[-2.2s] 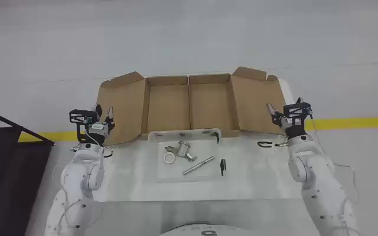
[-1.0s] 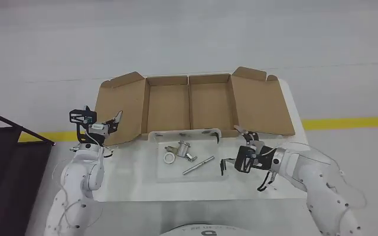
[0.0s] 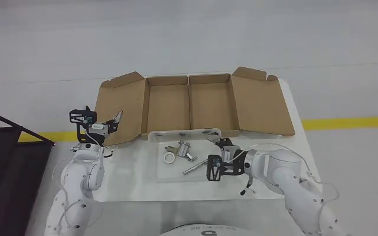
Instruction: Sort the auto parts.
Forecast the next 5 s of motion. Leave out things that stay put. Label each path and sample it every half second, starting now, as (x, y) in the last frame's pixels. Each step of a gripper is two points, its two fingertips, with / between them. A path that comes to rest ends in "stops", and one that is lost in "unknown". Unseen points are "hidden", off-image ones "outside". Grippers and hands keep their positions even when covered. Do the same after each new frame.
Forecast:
large silver metal cylinder: (183, 149) (183, 149) (183, 149) (183, 149) (183, 149) (183, 149) (184, 150) (188, 152) (192, 153) (193, 147) (203, 145)
robot's right gripper: (207, 168)/(209, 135) (193, 163)/(192, 143) (187, 163)/(187, 137) (185, 163)/(186, 133) (184, 163)/(184, 135) (181, 161)/(181, 138) (181, 160)/(180, 142) (190, 166)/(188, 147) (192, 168)/(190, 147) (192, 161)/(191, 137) (205, 159)/(201, 134)

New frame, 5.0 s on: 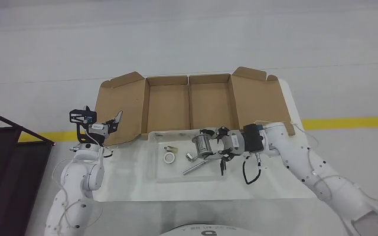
large silver metal cylinder: (203, 145) (205, 137) (201, 128) (201, 118) (210, 106) (218, 93) (217, 82) (201, 73) (208, 82) (215, 91) (219, 97)
robot's right gripper: (205, 159)/(201, 134) (210, 153)/(202, 125) (210, 150)/(200, 122) (212, 107)/(194, 93) (224, 83)/(204, 75) (227, 96)/(231, 73) (216, 98)/(223, 75) (191, 81)/(205, 67) (204, 85)/(217, 77) (207, 95)/(220, 89) (208, 96)/(221, 90)

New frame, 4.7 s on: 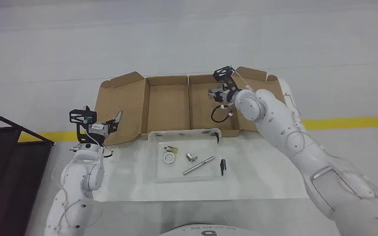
robot's right gripper: (207, 95)/(220, 89) (205, 95)/(224, 87) (200, 91)/(215, 81) (214, 108)/(216, 89) (207, 120)/(211, 97) (200, 141)/(207, 112) (185, 150)/(193, 129) (186, 146)/(194, 132) (179, 155)/(185, 141) (173, 157)/(177, 144) (172, 154)/(175, 144)

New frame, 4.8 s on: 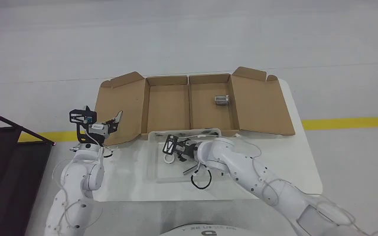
small brass-coloured part with metal tip: (171, 149) (174, 147) (176, 144) (180, 140) (184, 135) (188, 130) (203, 110) (223, 88) (273, 64) (308, 43) (302, 48)
robot's right gripper: (172, 155)/(176, 143) (173, 150)/(174, 147) (175, 149)/(176, 145) (189, 141)/(191, 138) (189, 145)/(189, 141) (193, 134)/(192, 131) (207, 115)/(206, 112) (227, 94)/(224, 93) (278, 70)/(272, 69) (312, 49)/(306, 48) (305, 54)/(299, 53)

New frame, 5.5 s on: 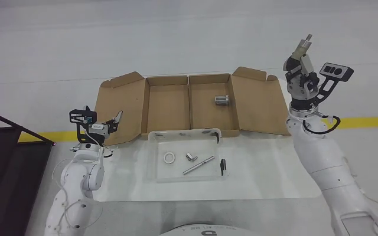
small brass-coloured part with metal tip: (302, 48) (302, 48) (302, 48) (302, 48) (302, 48) (297, 46) (274, 34) (254, 38) (235, 52) (229, 64) (224, 76)
robot's right gripper: (305, 54)/(299, 53) (305, 54)/(299, 53) (305, 54)/(299, 53) (305, 54)/(299, 53) (305, 54)/(299, 53) (305, 54)/(299, 53) (278, 36)/(274, 37) (250, 36)/(249, 37) (233, 52)/(236, 51) (228, 67)/(231, 65) (221, 79)/(224, 77)

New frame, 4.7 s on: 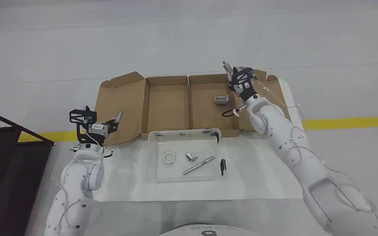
small brass-coloured part with metal tip: (228, 68) (221, 81) (216, 94) stops
robot's left gripper: (84, 108)/(123, 112) (84, 108)/(123, 112) (84, 108)/(123, 112) (84, 108)/(123, 112) (84, 108)/(123, 112) (84, 108)/(123, 112) (130, 114)/(160, 139) (151, 132)/(169, 168) (157, 135)/(171, 170) (168, 141)/(175, 159) (166, 143)/(172, 160)
robot's right gripper: (226, 72)/(230, 70) (219, 83)/(222, 81) (209, 89)/(227, 74) (231, 93)/(239, 75) (252, 92)/(256, 73) stops

